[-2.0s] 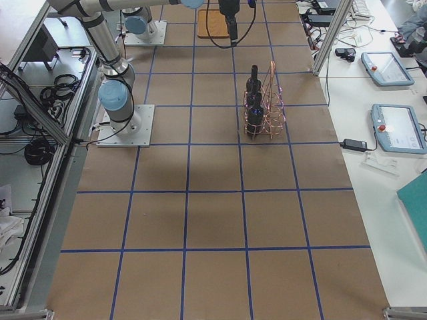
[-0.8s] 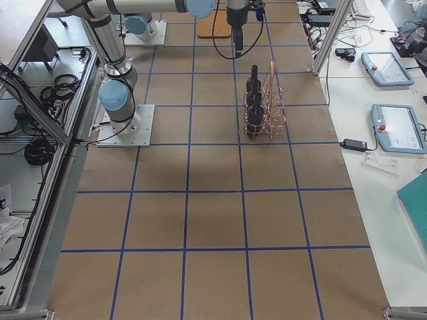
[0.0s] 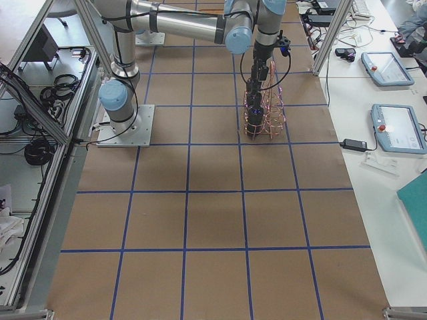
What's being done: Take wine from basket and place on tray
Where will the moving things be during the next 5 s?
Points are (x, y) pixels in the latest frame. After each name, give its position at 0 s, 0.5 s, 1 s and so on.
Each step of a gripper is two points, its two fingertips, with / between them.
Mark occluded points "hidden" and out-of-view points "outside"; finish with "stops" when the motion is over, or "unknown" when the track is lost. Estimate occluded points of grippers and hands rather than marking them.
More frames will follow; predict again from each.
dark wine bottle: (255, 102) (255, 102) (255, 102) (243, 90) (232, 79) (220, 68) (218, 53) (217, 38) (218, 36) stops
robot's right gripper: (256, 72)/(259, 85) (255, 80)/(258, 90) (255, 85)/(257, 91) (257, 82)/(258, 87) (248, 57)/(249, 62) (223, 47)/(223, 51) (217, 33)/(216, 37) (217, 21)/(215, 24) (217, 19)/(215, 23) (217, 19)/(215, 23) (229, 9)/(224, 20)

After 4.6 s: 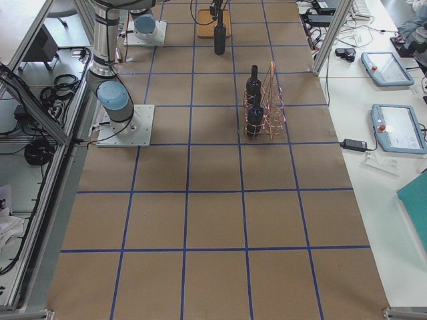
robot's left gripper: outside outside outside outside/(213, 4) (218, 6)/(215, 15) (220, 14)/(218, 21) (220, 17)/(217, 24) (219, 20)/(217, 24) (219, 21)/(218, 23) (219, 21)/(218, 21) (220, 15)/(218, 22)
robot's right gripper: (218, 17)/(215, 23) (233, 7)/(229, 20) (231, 14)/(229, 27) (218, 20)/(219, 32) (224, 23)/(226, 36) stops

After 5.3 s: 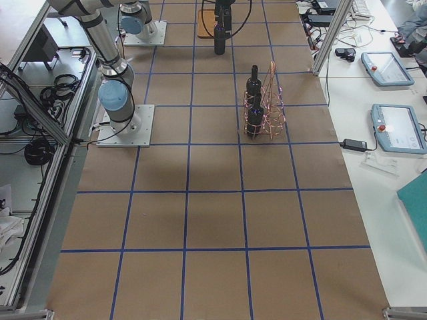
dark wine bottle: (220, 35) (220, 35) (220, 35) (220, 33) (222, 30) (221, 19) (220, 9) (216, 8) (213, 8) stops
robot's left gripper: (221, 15)/(218, 23) (220, 18)/(218, 24) (220, 20)/(218, 24) (220, 21)/(219, 24) (221, 15)/(221, 18) (224, 1)/(223, 4) outside outside outside outside outside

